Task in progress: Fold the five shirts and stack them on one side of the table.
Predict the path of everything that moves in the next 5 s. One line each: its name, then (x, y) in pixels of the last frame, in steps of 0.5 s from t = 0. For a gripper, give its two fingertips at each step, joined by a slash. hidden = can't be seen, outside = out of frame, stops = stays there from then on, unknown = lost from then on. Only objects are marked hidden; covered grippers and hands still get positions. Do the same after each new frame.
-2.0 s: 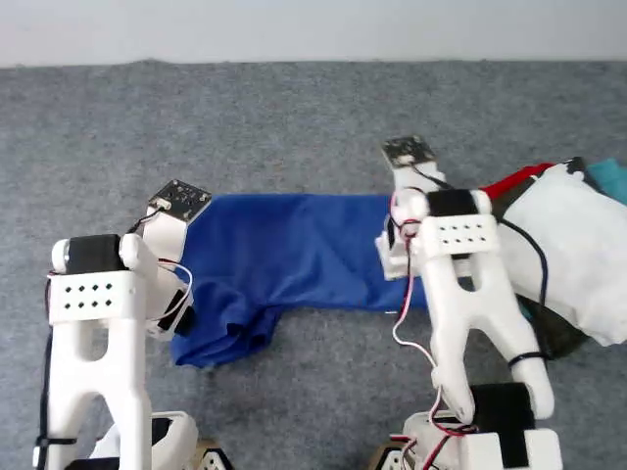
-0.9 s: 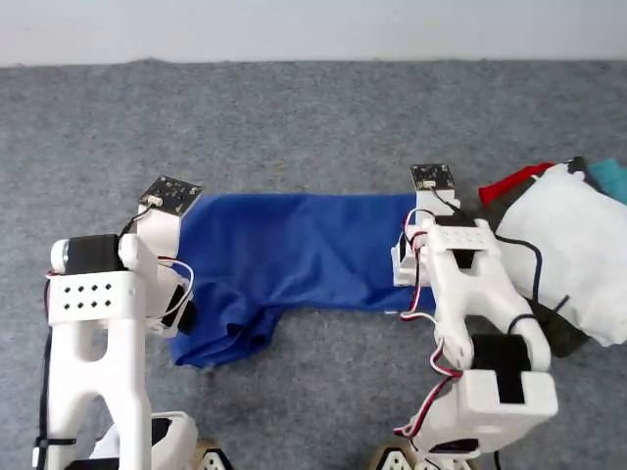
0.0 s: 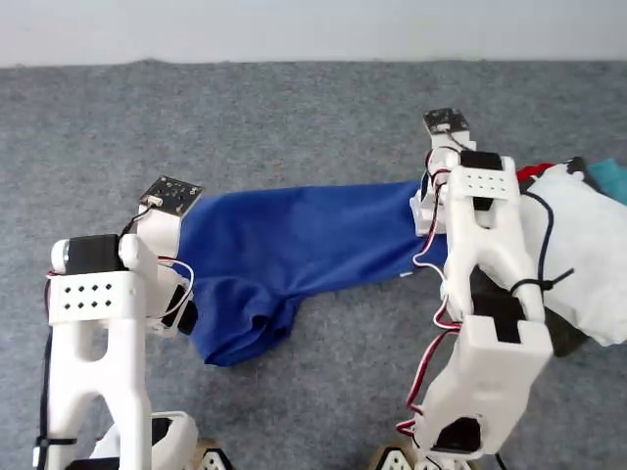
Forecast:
left gripper: (171, 313)/(181, 318) (190, 322)/(199, 327) (213, 332)/(222, 338) (218, 333)/(225, 338) (216, 315)/(223, 320) (210, 275)/(217, 279) (204, 247)/(211, 252) (205, 244)/(212, 248) (204, 243)/(235, 258) (180, 248)/(227, 270) (166, 257)/(210, 277)
right gripper: (439, 223)/(447, 221) (439, 228)/(464, 222) (441, 232)/(481, 221) (442, 233)/(485, 221) (442, 237)/(486, 225) (440, 244)/(486, 232) (438, 247)/(485, 235) (438, 247)/(485, 235) (422, 248)/(477, 234) (420, 266)/(479, 251) (421, 282)/(481, 266)

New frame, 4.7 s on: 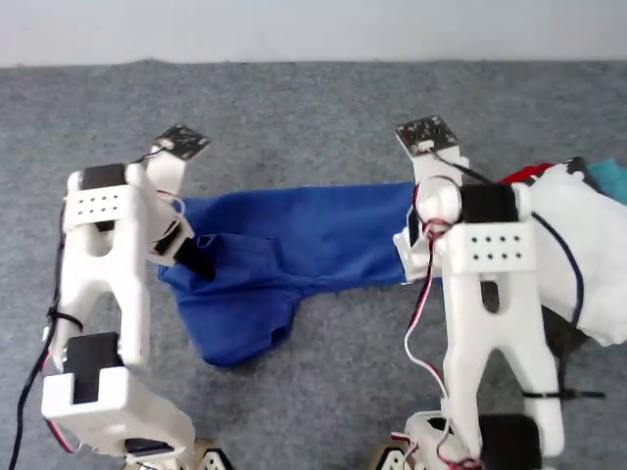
left gripper: (168, 255)/(213, 278) (165, 258)/(208, 276) (161, 261)/(203, 278) (151, 266)/(192, 283) (147, 264)/(194, 286) (181, 284)/(228, 329) (215, 321)/(250, 383) (226, 324)/(247, 377) (226, 326)/(236, 346) (224, 310)/(231, 320) (221, 284)/(228, 293)
right gripper: (420, 277)/(480, 261) (421, 284)/(481, 269) (421, 286)/(481, 270) (421, 286)/(481, 270) (417, 287)/(476, 270) (409, 289)/(468, 270) stops

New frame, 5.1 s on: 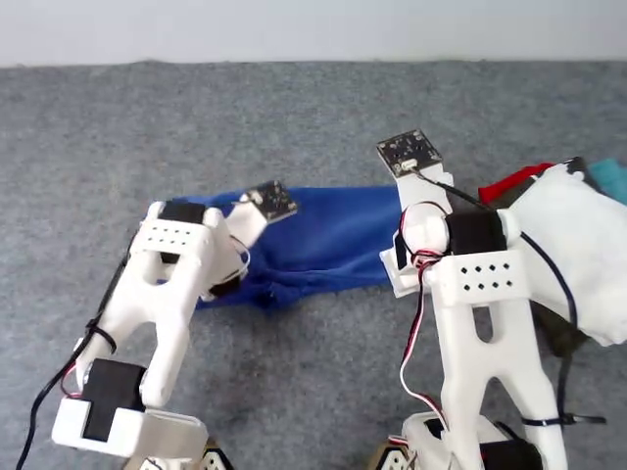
blue shirt: (294, 245) (297, 242) (299, 240) (299, 240) (299, 240) (299, 240) (299, 240) (299, 240) (299, 240) (299, 239) (283, 238)
left gripper: (220, 278)/(227, 287) (227, 254)/(234, 263) (229, 241)/(236, 250) (222, 222)/(242, 240) (205, 210)/(222, 220) (196, 208)/(211, 215) (200, 222)/(214, 230) (201, 232)/(216, 240) (202, 239)/(217, 247) (194, 242)/(210, 250) (147, 247)/(163, 251)
right gripper: (409, 290)/(468, 271) (409, 293)/(468, 274) (409, 294)/(468, 275) (409, 294)/(468, 275) (407, 299)/(465, 281) (408, 290)/(462, 273) (414, 257)/(462, 245) (419, 243)/(454, 235) (423, 241)/(441, 237) (427, 237)/(435, 235) (373, 236)/(381, 233)

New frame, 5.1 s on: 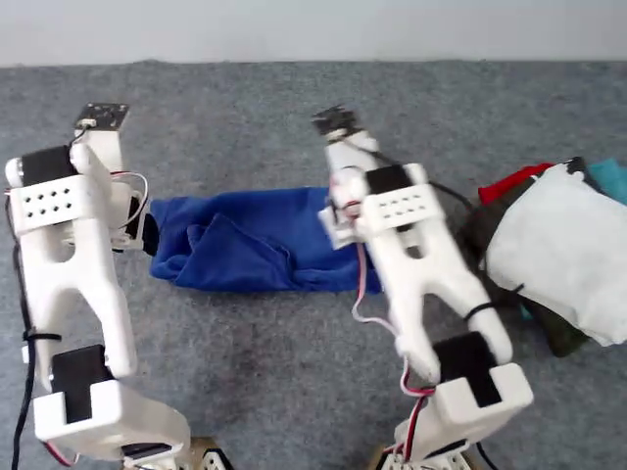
blue shirt: (279, 238) (247, 235) (236, 234) (227, 234) (227, 237) (226, 239) (222, 246) (222, 246) (222, 246) (240, 239) (327, 203)
left gripper: (136, 248)/(153, 252) (134, 248)/(151, 252) (91, 248)/(108, 247) (55, 248)/(73, 243) (50, 251)/(67, 246) (41, 255)/(58, 250) stops
right gripper: (360, 236)/(367, 233) (281, 227)/(288, 223) (227, 239)/(234, 234) (186, 244)/(195, 236) (196, 232)/(217, 215) (201, 247)/(224, 228) (199, 253)/(224, 232) (226, 244)/(245, 229) (252, 236)/(265, 226) (289, 223)/(298, 218) (369, 193)/(377, 190)

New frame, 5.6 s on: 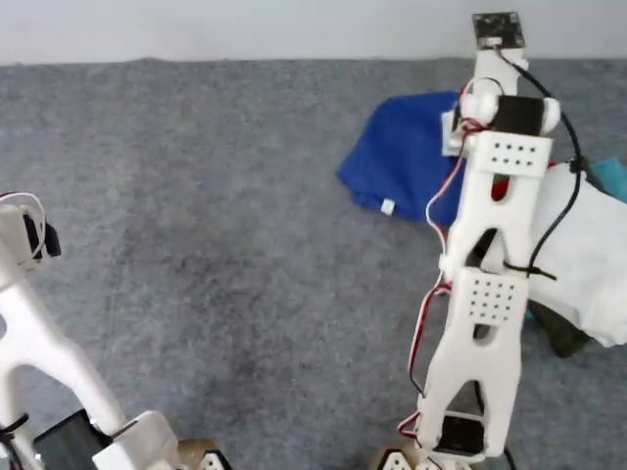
blue shirt: (431, 160) (515, 193) (554, 213) (559, 221) (565, 228) (568, 232) stops
white shirt: (571, 254) (571, 254) (578, 264) (580, 270) (583, 276) stops
left gripper: (41, 258)/(58, 253) (42, 258)/(59, 253) (42, 258)/(59, 253) (81, 268)/(98, 266) (120, 279)/(136, 280) (169, 299)/(185, 303) (222, 327)/(236, 335) (226, 331)/(238, 338) (231, 334)/(241, 341) stops
right gripper: (464, 157)/(472, 158) (547, 180)/(555, 183) (618, 235)/(624, 240) outside outside outside outside outside (445, 343)/(455, 342) stops

